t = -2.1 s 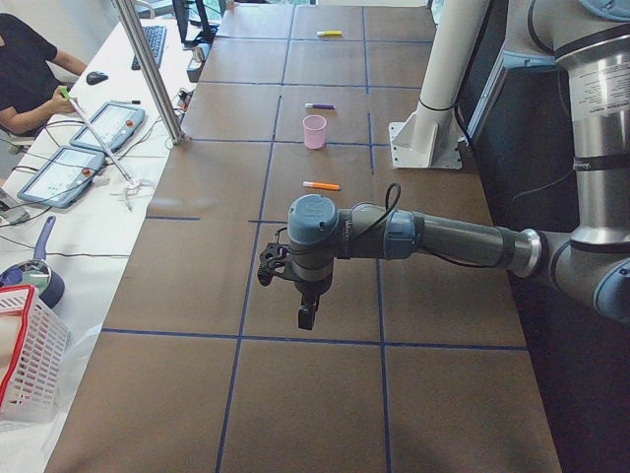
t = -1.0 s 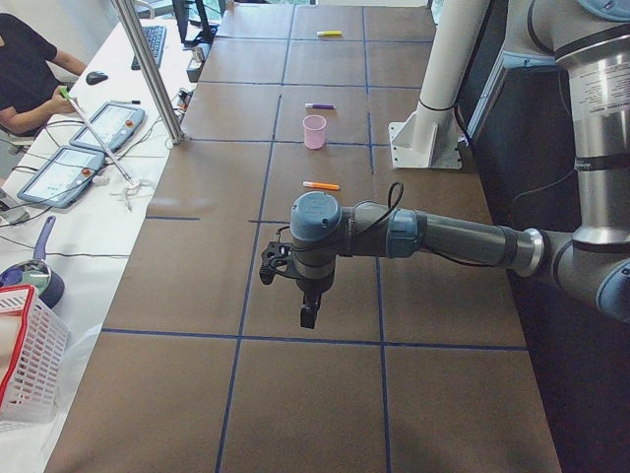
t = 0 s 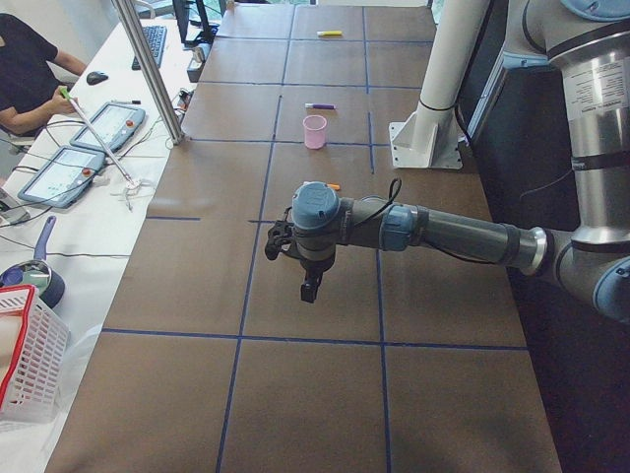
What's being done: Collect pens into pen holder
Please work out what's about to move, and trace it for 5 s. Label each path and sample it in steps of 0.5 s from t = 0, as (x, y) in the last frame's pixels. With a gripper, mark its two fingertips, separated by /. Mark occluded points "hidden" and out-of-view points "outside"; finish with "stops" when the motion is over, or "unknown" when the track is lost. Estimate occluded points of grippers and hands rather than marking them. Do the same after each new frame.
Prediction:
green pen: hidden hidden (299, 257) (299, 257) (299, 257) (299, 257) (301, 231) (305, 180) (310, 123) (310, 114) (309, 118)
robot's left gripper: (311, 296)/(322, 264) (299, 265)/(314, 240) (295, 253)/(310, 234) (291, 259)/(304, 240) (290, 264)/(302, 246) (295, 261)/(300, 254) (297, 236)/(299, 232) (295, 176)/(297, 172) (305, 121)/(306, 117) (316, 101)/(318, 97) (312, 105)/(313, 102)

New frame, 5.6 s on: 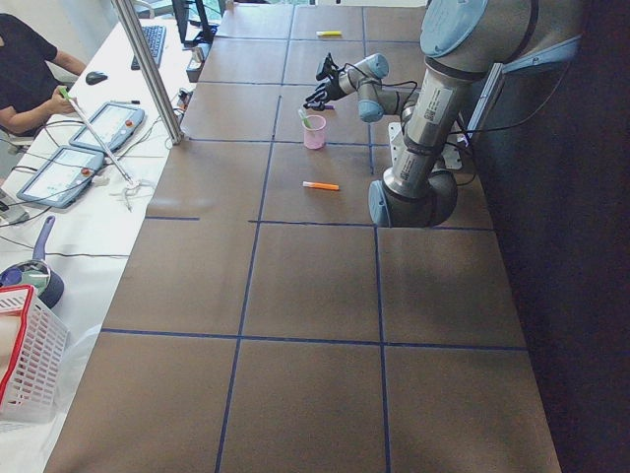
robot's left gripper: (305, 107)/(307, 103) (304, 107)/(309, 90) (299, 114)/(305, 94) (298, 117)/(305, 96) (298, 119)/(305, 98) (293, 134)/(299, 114) (288, 149)/(294, 131) stops
robot's right gripper: (337, 5)/outside (336, 8)/(332, 2) (330, 23)/(327, 16) (328, 30)/(326, 23) (328, 35)/(327, 27) (326, 37)/(325, 29) (326, 38)/(325, 30) (326, 38)/(326, 32) (326, 38)/(326, 34) (324, 37)/(324, 35) (315, 32)/(315, 31)

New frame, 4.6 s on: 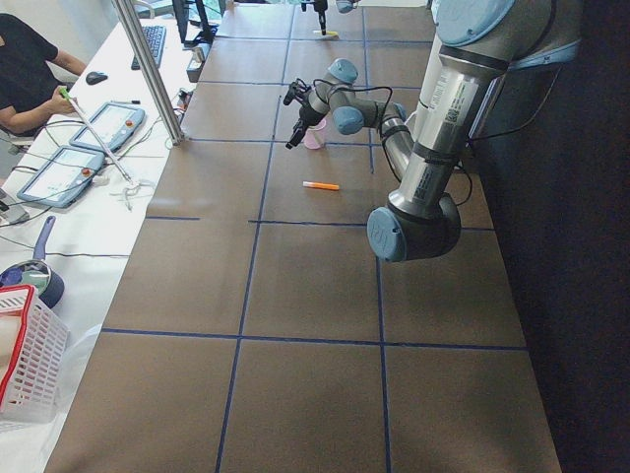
yellow pen: (326, 33) (318, 37) (310, 41) (309, 62) (312, 87) (311, 94) hidden hidden hidden hidden hidden
robot's left gripper: (288, 148)/(295, 132) (287, 150)/(295, 134) (288, 163)/(297, 148) (291, 169)/(301, 154) (293, 171)/(303, 156) (294, 171)/(303, 156) (294, 170)/(304, 155) (303, 174)/(312, 159) (309, 180)/(317, 164) (310, 188)/(315, 172) (309, 189)/(313, 174)
robot's right gripper: (323, 36)/(322, 35) (312, 31)/(312, 30) (305, 38)/(304, 36) (304, 67)/(303, 66) (309, 88)/(309, 87) (310, 99)/(310, 98) (307, 103)/(307, 100) (310, 101)/(311, 95) (316, 84)/(316, 81) (318, 73)/(319, 71) (313, 55)/(315, 54)

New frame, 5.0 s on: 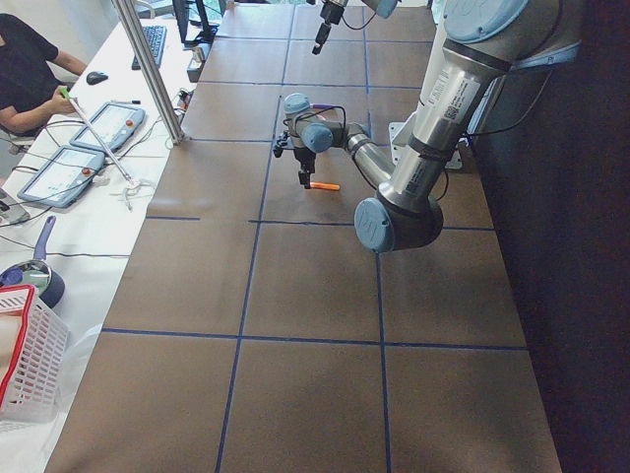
orange pen: (321, 185) (321, 185) (322, 184) (322, 183) (320, 160) (318, 134) (316, 113) (313, 115) (312, 118) (313, 125) (314, 131)
robot's left gripper: (309, 189)/(313, 174) (310, 191)/(314, 179) (312, 190)/(314, 184) (313, 186)/(314, 183) (311, 149)/(312, 146) (313, 115)/(314, 112) (309, 112)/(310, 108) (307, 109)/(307, 105) (305, 112)/(306, 105) (305, 113)/(308, 93) (302, 114)/(307, 95)
robot's right gripper: (313, 56)/(316, 55) (313, 48)/(315, 47) (313, 48)/(315, 47) (312, 48)/(315, 47) (311, 45)/(314, 44) (312, 44)/(314, 43) (314, 51)/(317, 47) (315, 56)/(318, 50) (316, 56)/(319, 50) (321, 63)/(323, 55) (319, 87)/(321, 77)

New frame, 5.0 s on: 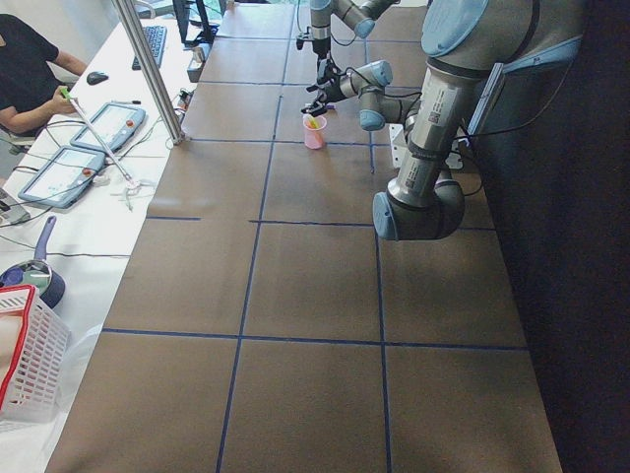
purple pen: (319, 105) (319, 105) (319, 105) (318, 103) (317, 100) (315, 97) (315, 95) (315, 93) (315, 92) (311, 95) hidden
robot's left gripper: (302, 113)/(307, 93) (305, 126)/(310, 107) (305, 125)/(310, 106) (305, 125)/(310, 106) (306, 125)/(311, 106) (306, 124)/(311, 105) (306, 124)/(311, 104) (293, 142)/(298, 122) (286, 159)/(292, 139) (286, 164)/(293, 145) (286, 166)/(293, 146)
robot's right gripper: (320, 85)/(322, 75) (313, 104)/(315, 93) (314, 111)/(316, 100) (317, 113)/(318, 106) (318, 110)/(318, 108) (315, 104)/(315, 102) (311, 93)/(312, 92) (308, 93)/(309, 92) (312, 97)/(313, 96) (307, 100)/(308, 98) (310, 104)/(311, 101)

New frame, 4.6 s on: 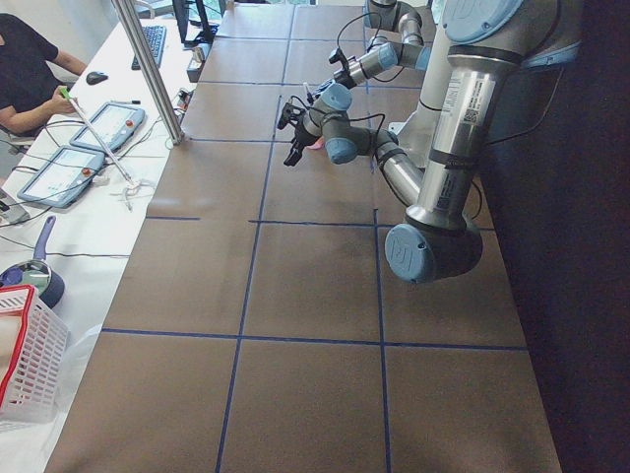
purple pen: (310, 96) hidden hidden (319, 125) stops
robot's left gripper: (286, 165)/(293, 145) (286, 167)/(293, 147) (283, 184)/(293, 167) (277, 214)/(291, 198) (269, 248)/(285, 227) (273, 291)/(286, 263) (270, 308)/(281, 276) (287, 313)/(294, 280) (292, 325)/(300, 292) (296, 331)/(303, 297) (296, 330)/(303, 296)
robot's right gripper: (307, 101)/(308, 99) (310, 105)/(312, 101) (310, 94)/(312, 88) (306, 71)/(306, 64) (303, 35)/(301, 29) (307, 9)/(305, 4) (321, 1)/outside (326, 1)/outside (327, 4)/outside stops

